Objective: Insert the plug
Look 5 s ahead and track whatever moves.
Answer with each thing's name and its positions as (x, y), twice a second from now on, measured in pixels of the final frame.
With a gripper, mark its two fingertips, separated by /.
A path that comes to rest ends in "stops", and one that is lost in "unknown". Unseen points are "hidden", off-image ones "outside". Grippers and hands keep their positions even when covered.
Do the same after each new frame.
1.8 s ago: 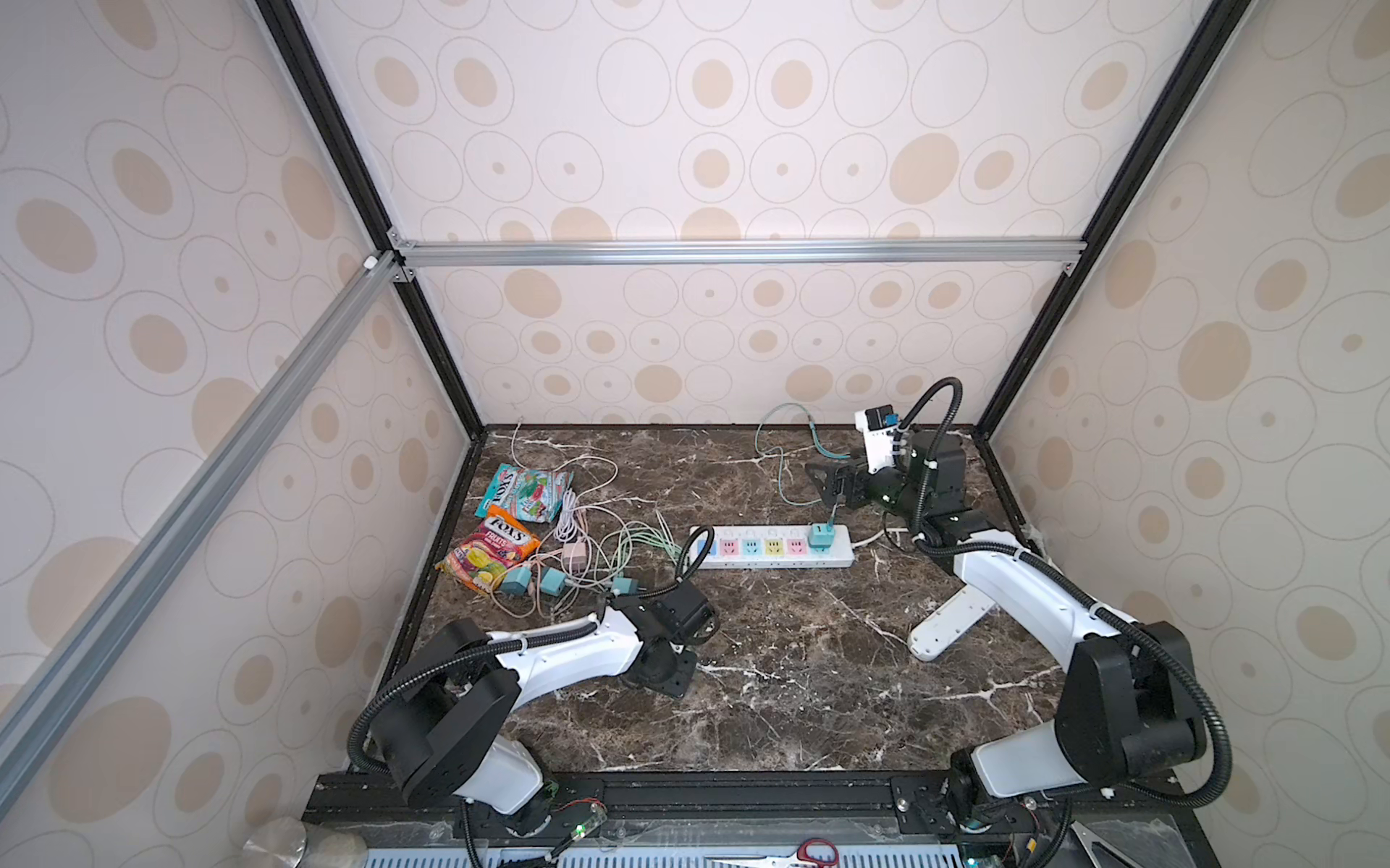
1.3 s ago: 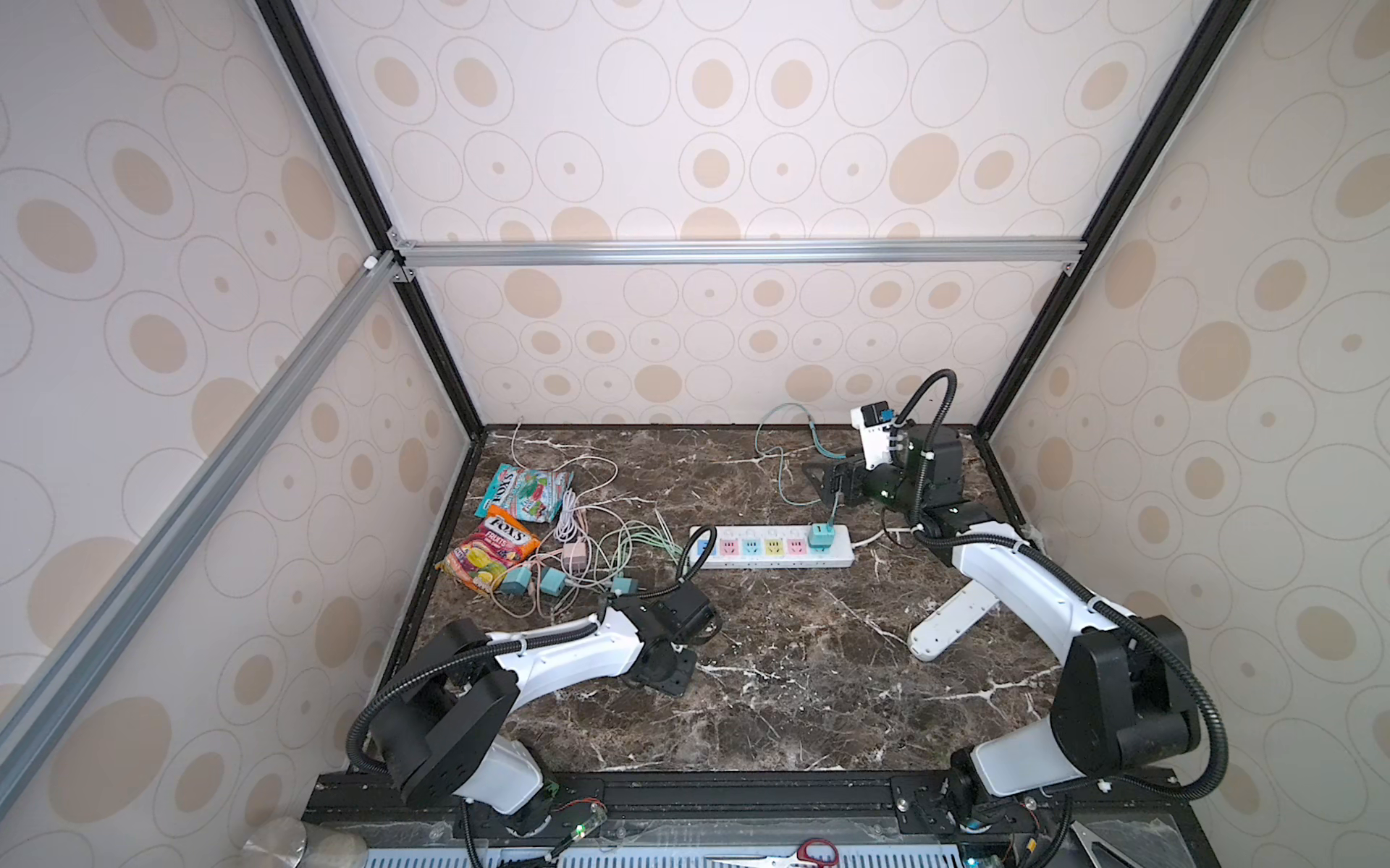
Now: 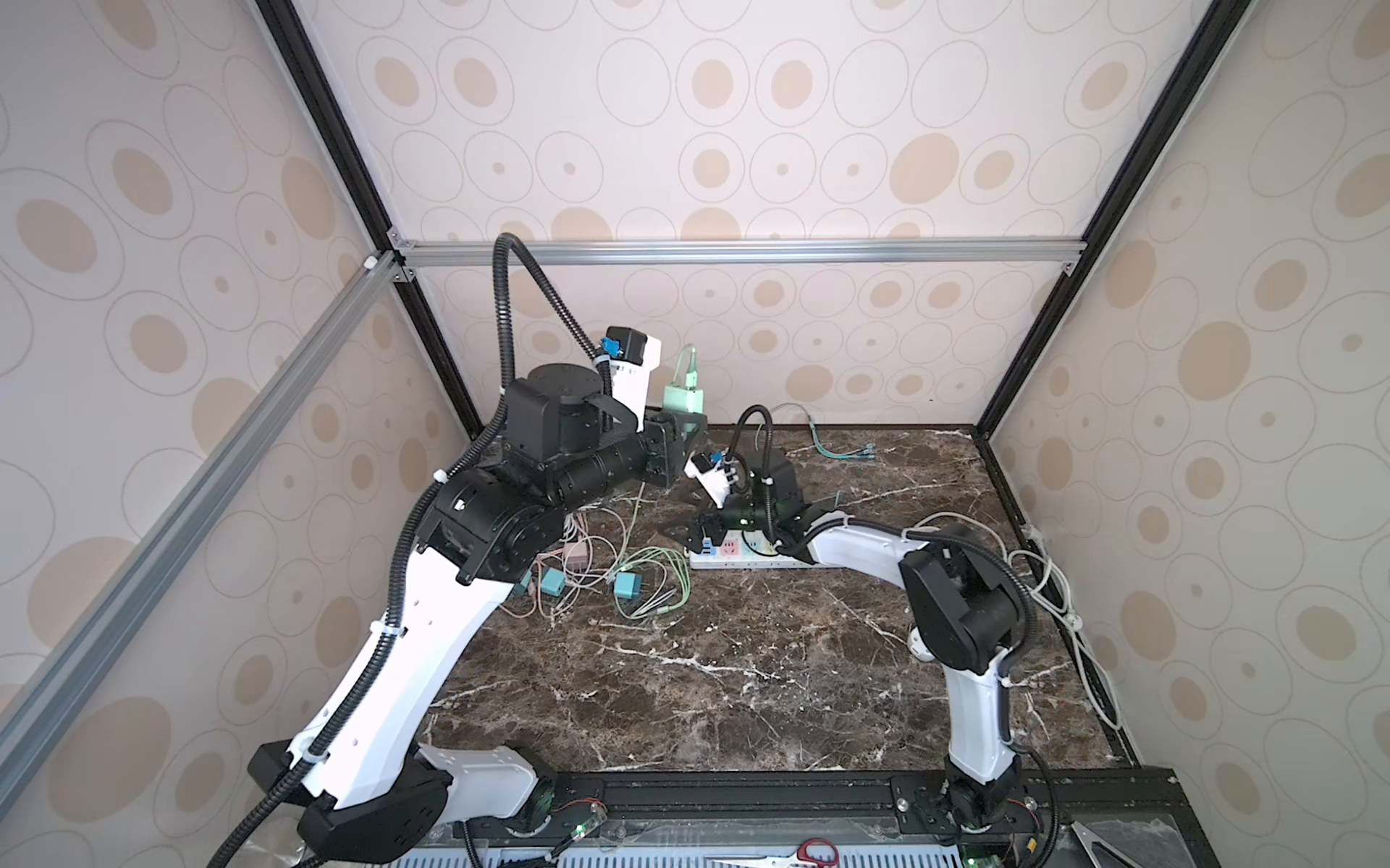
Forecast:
light green charger plug: (684, 401) (658, 389) (621, 381) (551, 381) (540, 364) (621, 341) (702, 317) (744, 338) (759, 388) (775, 438) (778, 461)
teal charger plug: (625, 584) (625, 584) (629, 572) (643, 527) (652, 528) stops
robot's left gripper: (675, 415)/(702, 421) (664, 393)/(692, 401) (601, 395)/(633, 399) (545, 395)/(581, 397) (506, 366)/(545, 367) (589, 368)/(623, 375) (706, 345)/(732, 352) (741, 386)/(762, 392) (755, 432)/(774, 440) (761, 443)/(776, 456) (770, 462)/(781, 478)
robot's right gripper: (657, 527)/(675, 496) (617, 530)/(629, 510) (609, 482)/(609, 482) (631, 339)/(631, 338) (669, 285)/(670, 284) (709, 249)/(710, 249) (751, 256)/(752, 256) (765, 355)/(766, 355) (789, 426)/(819, 409) (828, 451)/(865, 438) (812, 452)/(835, 456)

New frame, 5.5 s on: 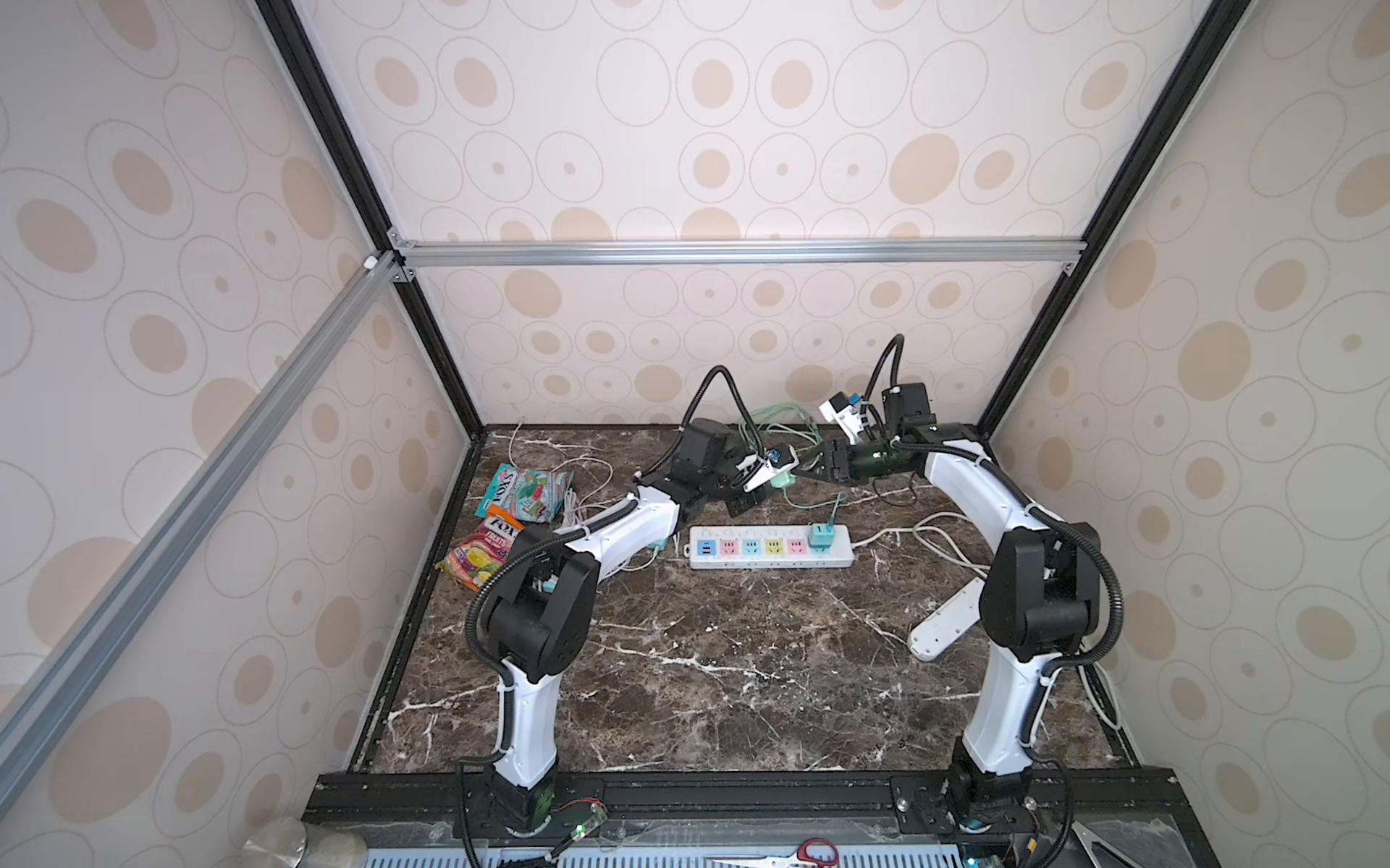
light green charger plug: (780, 475) (784, 473) (784, 473) (786, 476) (787, 499) (789, 528) stops
robot's left gripper: (774, 468)/(782, 489) (775, 463)/(782, 484) (770, 461)/(778, 481) (734, 444)/(764, 487) (682, 475)/(725, 510) (646, 492)/(696, 519) (627, 509)/(678, 531) (625, 508)/(677, 531) (625, 509)/(678, 531) (620, 509)/(673, 528) (604, 510)/(659, 521)
robot's right gripper: (791, 468)/(803, 470) (779, 469)/(784, 468) (779, 468)/(785, 467) (782, 469)/(788, 465) (792, 502)/(795, 493) (790, 529)/(790, 518) (799, 532)/(798, 521) (799, 535)/(798, 524) (798, 537)/(797, 527) (788, 550)/(788, 509) (774, 529)/(782, 480)

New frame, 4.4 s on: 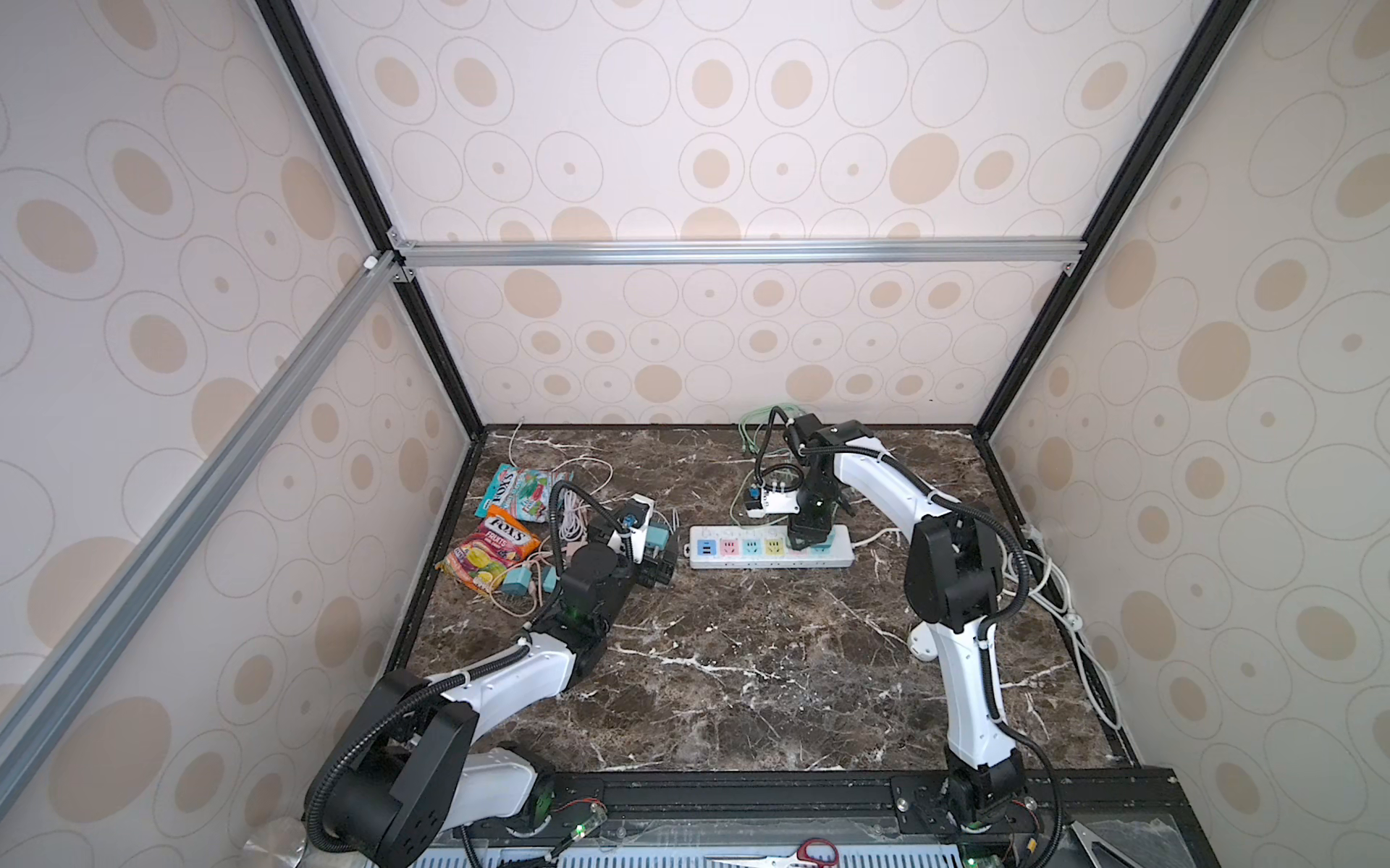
pink charger plug: hidden hidden hidden hidden (578, 553) hidden hidden hidden hidden hidden (593, 384)
teal charger plug: (656, 536) (656, 536) (656, 536) (656, 536) (656, 536) (656, 536) (656, 536) (654, 535) (643, 531) (593, 533) (569, 523)
teal charger plug: (517, 582) (517, 582) hidden hidden hidden hidden hidden hidden (517, 582) (518, 582) (541, 552)
robot's left gripper: (623, 509)/(675, 529) (605, 512)/(659, 525) (596, 510)/(650, 515) (529, 558)/(581, 542) (541, 539)/(568, 531) (560, 562)/(586, 556) (564, 560)/(591, 557) (567, 561)/(589, 559) (555, 543)/(577, 540) (538, 475)/(564, 473) (572, 413)/(597, 414)
robot's right gripper: (792, 545)/(791, 519) (782, 533)/(786, 484) (750, 488)/(784, 456) (765, 466)/(813, 458) (776, 468)/(825, 462) (781, 470)/(831, 463) (782, 470)/(833, 464) (785, 473)/(836, 466) (784, 476)/(834, 467) (764, 475)/(810, 461) (661, 508)/(686, 473)

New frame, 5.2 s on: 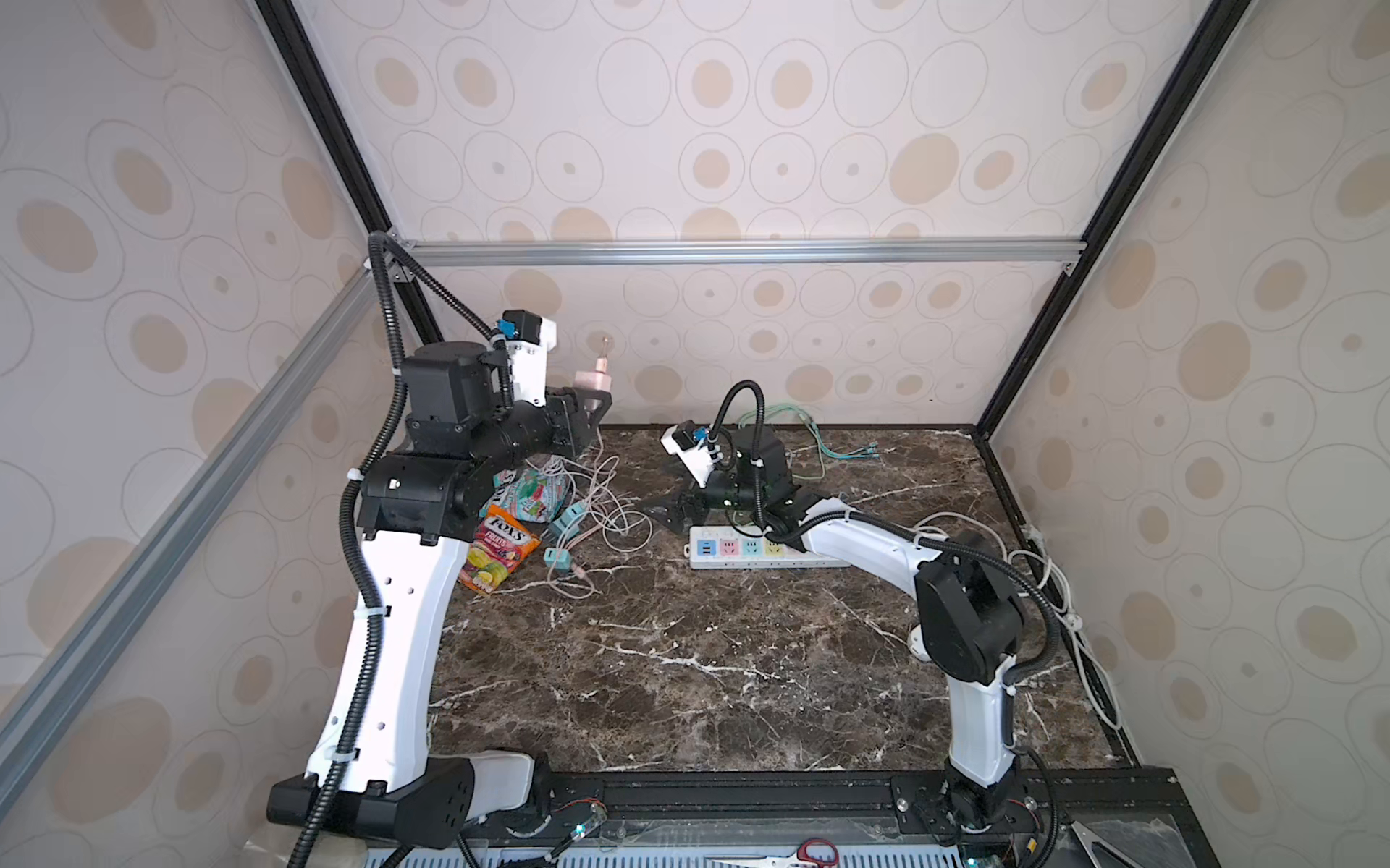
pink charger plug: (593, 384) (599, 356) (585, 347) (567, 344) (538, 360) (533, 373) (559, 379) (585, 385) (616, 335) (642, 305) (648, 391)
teal charger plug: (573, 514) (608, 537) stops
teal charger plug: (558, 558) (607, 564) stops
robot's left gripper: (583, 397)/(607, 399) (591, 370)/(614, 374) (562, 352)/(589, 356) (564, 356)/(591, 359) (543, 371)/(571, 372) (464, 393)/(498, 388) (481, 399)/(514, 397) (567, 406)/(593, 409) (611, 318)/(635, 320) (637, 307)/(658, 309) (626, 400)/(647, 401)
robot's right gripper: (635, 504)/(657, 465) (594, 471)/(620, 440) (617, 525)/(639, 499) (601, 485)/(625, 459) (598, 474)/(599, 473) (594, 327)/(595, 327) (620, 331)/(620, 330) (649, 310)/(649, 309) (717, 281)/(717, 280) (737, 308)/(740, 307) (735, 448)/(764, 430)

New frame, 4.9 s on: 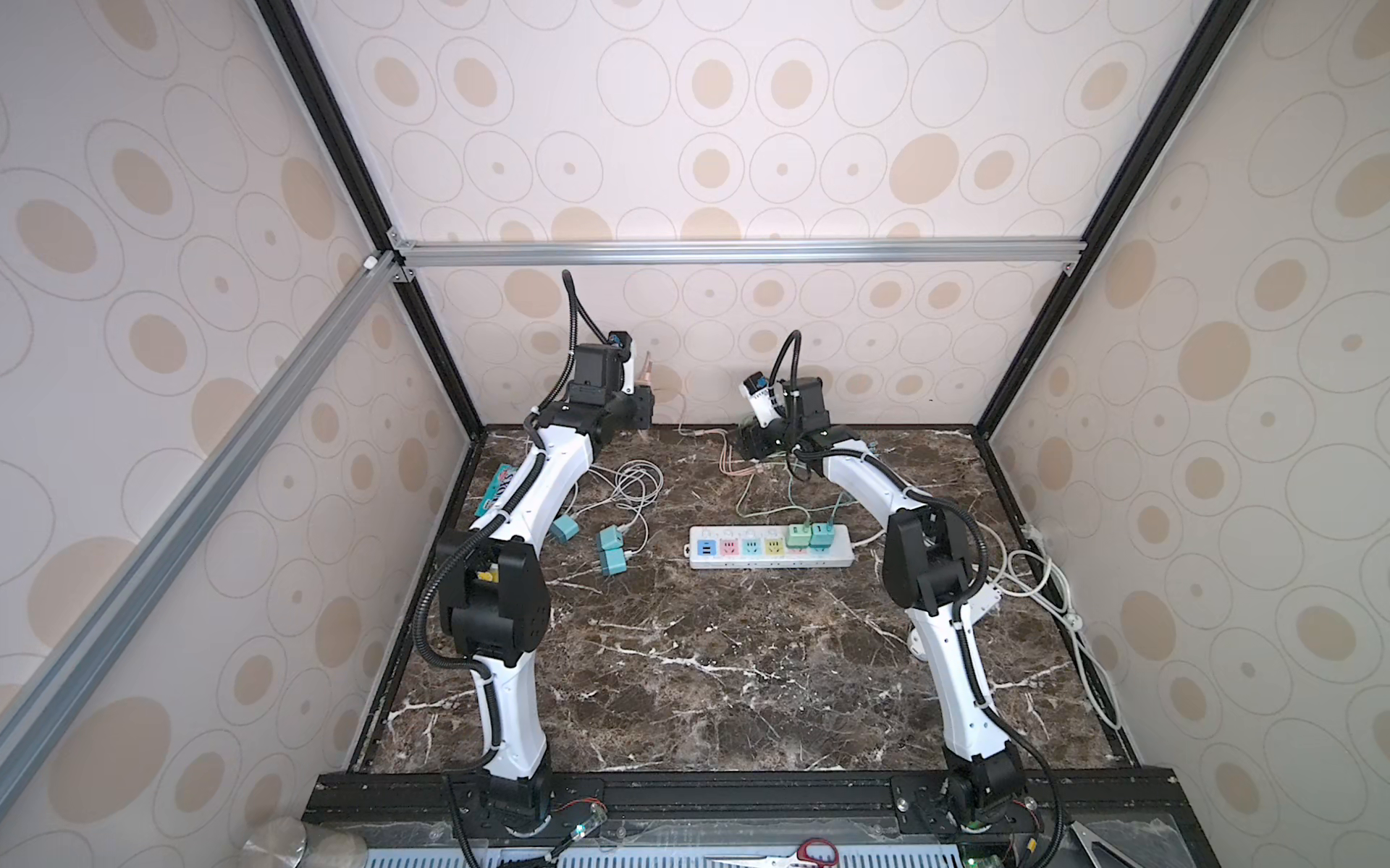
pink charger plug: (645, 386) (658, 410) (697, 447) (719, 469) (728, 495) (729, 495) (730, 495) (741, 488) (756, 480) (763, 509) (768, 528)
robot's left gripper: (629, 396)/(649, 398) (648, 414)/(668, 419) (689, 450)/(705, 460) (710, 469)/(722, 484) (723, 488)/(731, 509) (727, 484)/(734, 505) (727, 485)/(735, 506) (713, 470)/(740, 515) (701, 490)/(734, 526) (715, 476)/(748, 510) (699, 481)/(736, 512)
robot's right gripper: (725, 429)/(751, 414) (762, 443)/(801, 422) (760, 463)/(798, 457) (754, 487)/(786, 485) (740, 482)/(757, 485) (729, 494)/(739, 495) (728, 496)/(732, 497) (743, 491)/(748, 490) (758, 488)/(762, 481) (771, 509)/(771, 498) (771, 542)/(770, 531)

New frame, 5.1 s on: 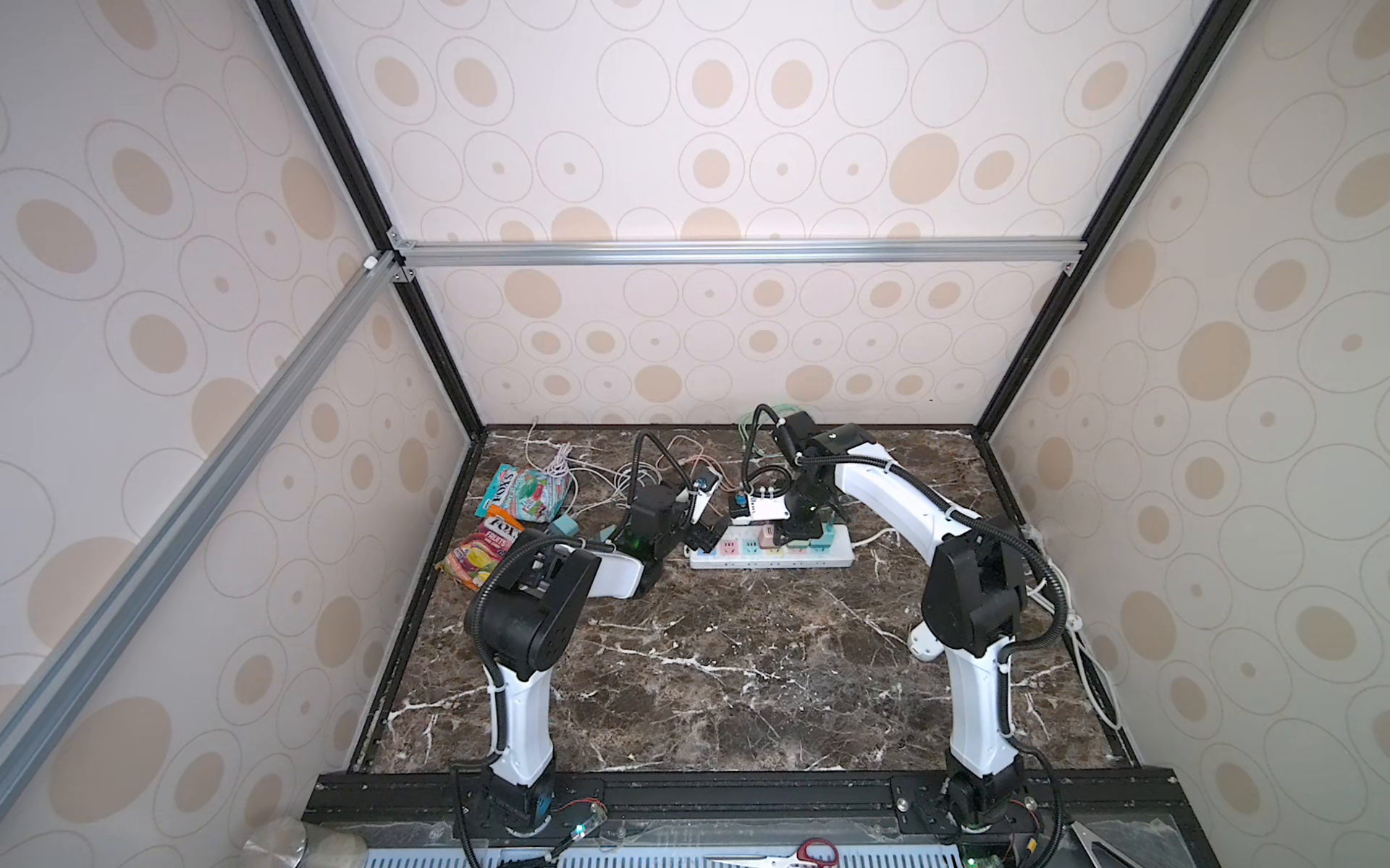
robot's left gripper: (694, 482)/(731, 513) (672, 474)/(717, 498) (660, 466)/(709, 487) (657, 468)/(706, 488) (647, 467)/(698, 487) (633, 477)/(684, 494) (599, 487)/(654, 492) (586, 487)/(642, 488) (581, 498)/(637, 498) (587, 511)/(641, 510) (573, 552)/(625, 547)
robot's right gripper: (774, 538)/(772, 527) (777, 534)/(775, 522) (776, 533)/(774, 522) (777, 541)/(775, 530) (778, 541)/(776, 531) (777, 542)/(776, 531) (777, 544)/(775, 530) (783, 565)/(780, 518) (793, 556)/(800, 503) (775, 494)/(822, 465) (775, 468)/(825, 468)

